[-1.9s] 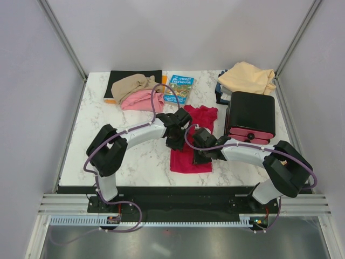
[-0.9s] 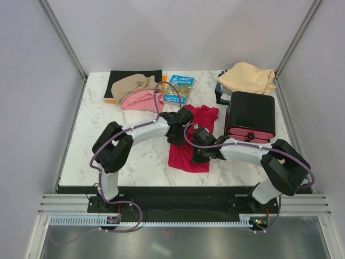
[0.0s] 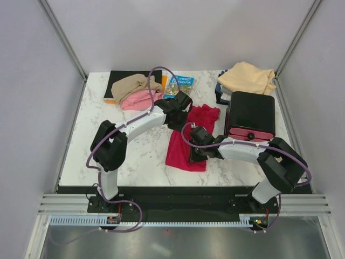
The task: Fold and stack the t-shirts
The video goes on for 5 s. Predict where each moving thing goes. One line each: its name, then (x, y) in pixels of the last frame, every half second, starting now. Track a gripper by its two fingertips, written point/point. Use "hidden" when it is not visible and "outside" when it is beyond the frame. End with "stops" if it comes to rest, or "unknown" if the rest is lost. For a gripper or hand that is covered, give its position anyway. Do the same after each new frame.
robot's left gripper: (181, 130)/(181, 130) (180, 131)/(181, 131) (181, 121)/(183, 121) (167, 133)/(167, 133) (177, 140)/(177, 140) (179, 146)/(179, 146) (181, 148)/(181, 148) (181, 148)/(181, 148) (178, 149)/(178, 149) (169, 153)/(169, 153) (175, 146)/(175, 146)
robot's right gripper: (190, 162)/(190, 162) (188, 162)/(190, 162) (189, 162)/(190, 162) (196, 159)/(198, 159) (198, 149)/(200, 148) (202, 149)/(204, 148) (205, 147)/(206, 146) (208, 142)/(208, 142) (207, 141)/(207, 141) (206, 139)/(208, 139) (208, 142)/(213, 141)

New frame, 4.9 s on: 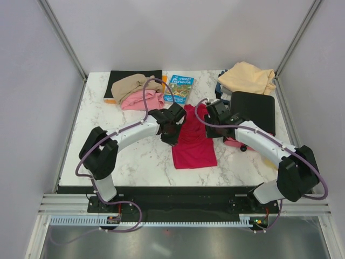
red t-shirt: (195, 137) (195, 138) (194, 142) (190, 148) (189, 149) (189, 149) (189, 149) (189, 149) (189, 148) stops
robot's left gripper: (174, 145)/(175, 145) (180, 154)/(180, 154) (179, 164)/(179, 164) (172, 169)/(173, 170) (164, 148)/(164, 148) (158, 153)/(158, 153) (167, 159)/(167, 159) (175, 167)/(175, 167) (175, 170)/(175, 170) (174, 176)/(174, 176) (174, 176)/(174, 176)
robot's right gripper: (206, 135)/(211, 135) (208, 160)/(212, 159) (207, 170)/(209, 170) (204, 163)/(211, 162) (187, 155)/(193, 153) (182, 160)/(187, 158) (183, 163)/(188, 161) (185, 161)/(189, 159) (187, 160)/(191, 159) (188, 144)/(191, 143) (186, 141)/(189, 141)

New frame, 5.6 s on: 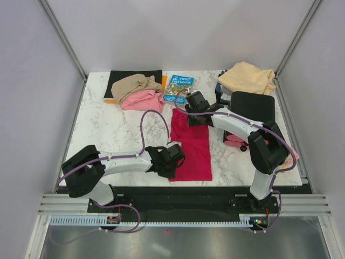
robot's left gripper: (172, 176)/(172, 176) (163, 138)/(171, 138) (165, 138)/(172, 139) (167, 148)/(173, 149) (163, 159)/(174, 161) (159, 166)/(171, 166) (161, 171)/(172, 170) (164, 172)/(175, 171) (166, 174)/(176, 172) (169, 175)/(174, 173) (170, 174)/(170, 174)
robot's right gripper: (189, 123)/(192, 123) (197, 119)/(203, 118) (200, 132)/(207, 131) (198, 143)/(203, 141) (203, 152)/(213, 149) (202, 162)/(212, 160) (203, 171)/(213, 170) (200, 172)/(210, 172) (198, 174)/(207, 175) (196, 175)/(204, 176) (202, 176)/(202, 176)

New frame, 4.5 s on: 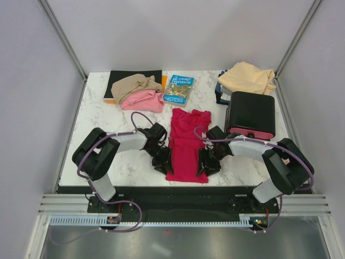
red t-shirt: (189, 146) (189, 146) (188, 139) (187, 125) (188, 124) stops
robot's left gripper: (169, 174)/(173, 174) (170, 173)/(170, 173) (173, 160)/(173, 160) (173, 120)/(173, 120) (178, 109)/(178, 109) (178, 108)/(178, 108) (176, 112)/(181, 111) (175, 103)/(181, 102) (173, 117)/(176, 117) (175, 125)/(177, 125) (171, 135)/(171, 135)
robot's right gripper: (197, 176)/(203, 176) (202, 175)/(202, 175) (200, 158)/(200, 158) (199, 134)/(199, 134) (206, 120)/(206, 120) (205, 118)/(205, 118) (205, 116)/(208, 117) (209, 107)/(212, 108) (198, 112)/(202, 112) (194, 128)/(198, 128) (197, 133)/(200, 133)

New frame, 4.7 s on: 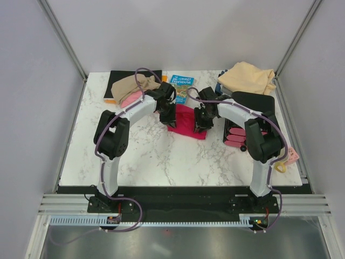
red t-shirt: (189, 122) (190, 121) (191, 121) (191, 121) (192, 120) (192, 122) (188, 128) (185, 133) stops
robot's left gripper: (175, 127)/(176, 127) (170, 135)/(170, 135) (167, 133)/(167, 133) (166, 133)/(166, 133) (177, 123)/(177, 123) (191, 123)/(191, 123) (187, 137)/(187, 137) (180, 141)/(181, 141) (175, 118)/(178, 118) (172, 127)/(173, 127) (170, 126)/(171, 126)
robot's right gripper: (195, 131)/(199, 132) (198, 132)/(201, 132) (203, 129)/(206, 129) (203, 127)/(206, 128) (199, 115)/(204, 115) (196, 109)/(200, 109) (191, 99)/(195, 100) (191, 98)/(195, 99) (187, 124)/(191, 123) (192, 140)/(196, 140) (197, 146)/(201, 145)

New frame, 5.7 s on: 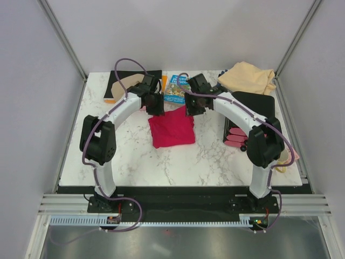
robot's left gripper: (160, 115)/(164, 115) (159, 131)/(159, 131) (157, 151)/(157, 151) (156, 152)/(156, 152) (143, 128)/(150, 127) (144, 126)/(152, 124) (145, 133)/(155, 130) (151, 135)/(160, 131) (156, 133)/(164, 129) stops
robot's right gripper: (187, 116)/(191, 115) (180, 117)/(183, 117) (182, 118)/(185, 118) (189, 119)/(193, 119) (196, 106)/(206, 107) (193, 129)/(202, 131) (190, 131)/(199, 134) (188, 129)/(197, 133) (182, 129)/(190, 132) (175, 128)/(183, 131) (177, 131)/(177, 131)

